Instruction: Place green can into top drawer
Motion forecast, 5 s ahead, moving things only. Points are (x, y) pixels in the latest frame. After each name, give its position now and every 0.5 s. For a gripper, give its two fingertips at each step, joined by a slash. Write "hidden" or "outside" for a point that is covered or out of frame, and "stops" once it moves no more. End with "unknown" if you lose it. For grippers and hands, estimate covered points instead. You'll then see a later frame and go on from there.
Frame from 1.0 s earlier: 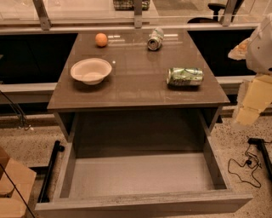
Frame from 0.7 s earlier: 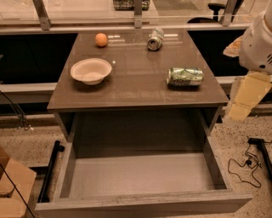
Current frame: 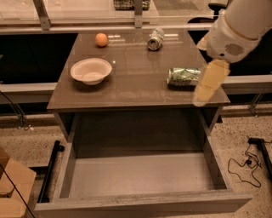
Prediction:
green can: (185, 77) (185, 77) (185, 77) (185, 77) (184, 77) (181, 77) (178, 75) (170, 79) (163, 92) (165, 125) (170, 150)
robot gripper with yellow fingers: (198, 104)/(198, 46) (187, 95)/(190, 49) (183, 92)/(188, 53) (183, 92)/(189, 60) (184, 94)/(190, 68) (186, 90)/(189, 73) (184, 87)/(186, 69) (178, 94)/(179, 71) (171, 111)/(173, 83) (172, 144)/(176, 116) (177, 168)/(180, 145)

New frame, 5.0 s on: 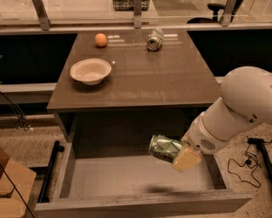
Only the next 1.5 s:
green can: (170, 150) (170, 152) (173, 157) (176, 161)
robot gripper with yellow fingers: (177, 168)/(180, 145) (177, 170)/(180, 147) (179, 174)/(183, 153) (180, 177)/(184, 157)

